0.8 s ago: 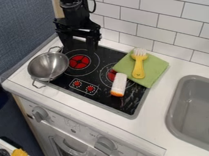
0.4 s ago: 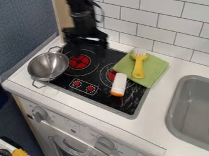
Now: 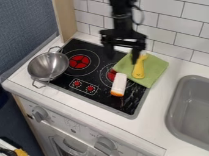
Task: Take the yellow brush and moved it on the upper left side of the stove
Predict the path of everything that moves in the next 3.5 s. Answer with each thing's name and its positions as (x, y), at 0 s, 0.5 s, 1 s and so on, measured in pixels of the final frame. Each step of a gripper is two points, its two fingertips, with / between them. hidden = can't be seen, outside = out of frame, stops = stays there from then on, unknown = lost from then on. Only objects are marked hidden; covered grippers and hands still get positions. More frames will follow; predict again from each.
yellow brush: (139, 64) (139, 64) (139, 64) (142, 57) (132, 42) (111, 38) (98, 44) (87, 48)
black robot gripper: (110, 60)/(134, 65) (121, 62)/(144, 65) (128, 63)/(149, 66) (132, 57)/(151, 59) (123, 41)/(142, 44) (104, 36)/(121, 40) (92, 42)/(107, 46) (82, 47)/(97, 50)

